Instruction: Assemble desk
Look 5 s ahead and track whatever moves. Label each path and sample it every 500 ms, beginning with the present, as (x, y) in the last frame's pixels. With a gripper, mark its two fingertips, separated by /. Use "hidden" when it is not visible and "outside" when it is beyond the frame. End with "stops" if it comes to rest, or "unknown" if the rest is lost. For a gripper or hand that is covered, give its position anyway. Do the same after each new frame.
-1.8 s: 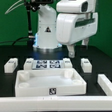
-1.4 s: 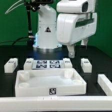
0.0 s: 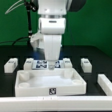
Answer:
white square tabletop: (50, 82) (50, 83) (48, 84) (45, 85) (49, 86) (65, 88) (72, 88) stops
gripper: (51, 68)/(51, 61) (46, 78)/(46, 70) (46, 75)/(46, 72) (46, 74)/(46, 73) (46, 74)/(46, 73) (62, 77)/(62, 76) (68, 77)/(68, 76) (68, 79)/(67, 75) (68, 82)/(67, 73) (69, 80)/(69, 71) (84, 66)/(92, 61)

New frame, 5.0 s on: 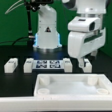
white table leg: (86, 65) (86, 65) (86, 65) (86, 65) (86, 65) (86, 65) (86, 65) (87, 65) (87, 64) (87, 58) (88, 50)
gripper: (84, 66)/(92, 61) (85, 66)/(99, 62) (84, 63)/(102, 63) (83, 62)/(100, 61) (84, 61)/(101, 61) (82, 64)/(99, 64) (81, 66)/(97, 66) (84, 66)/(94, 67) (86, 66)/(92, 67) (83, 57)/(91, 57) (81, 51)/(89, 51)

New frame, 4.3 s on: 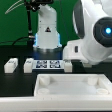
white table leg: (86, 61) (87, 53) (88, 45) (91, 41) (95, 42) (96, 49) (100, 53) (103, 56) (105, 60) (106, 67) (106, 71)
gripper: (84, 61)/(91, 61) (80, 49)/(88, 49) (83, 48)/(92, 48) (86, 34)/(96, 33) (88, 36)/(99, 35) (91, 34)/(103, 32) (95, 40)/(106, 39) (96, 42)/(107, 41) (100, 45)/(111, 44) (101, 53)/(111, 52) (101, 58)/(111, 57)

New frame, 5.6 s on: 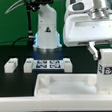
white table leg: (106, 72) (105, 72) (105, 73) (104, 72) (104, 72) (104, 72) (105, 72) (105, 72) (103, 73) (102, 73) (103, 73)
gripper: (101, 58)/(111, 57) (100, 60)/(111, 59) (100, 60)/(111, 59) (94, 61)/outside (93, 61)/outside (96, 59)/outside (94, 61)/outside (101, 62)/outside (98, 62)/(110, 62) (95, 61)/(102, 63) (96, 61)/(102, 63)

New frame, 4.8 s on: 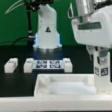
white table leg: (102, 73) (105, 73) (105, 73) (106, 73) (103, 73) (102, 73) (104, 74) stops
gripper: (96, 61)/(102, 63) (94, 61)/outside (91, 62)/outside (98, 62)/outside (100, 61)/(111, 62) (103, 62)/(109, 64) (104, 61)/outside (100, 61)/outside (93, 63)/outside (98, 64)/outside (101, 63)/(111, 64)

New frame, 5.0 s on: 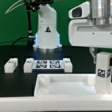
gripper: (101, 63)/(111, 64) (104, 63)/(110, 65) (97, 62)/outside (93, 64)/outside (93, 65)/outside (99, 64)/(111, 64) (102, 63)/(109, 65) (104, 63)/(109, 66) (97, 63)/outside (95, 65)/outside (101, 64)/outside

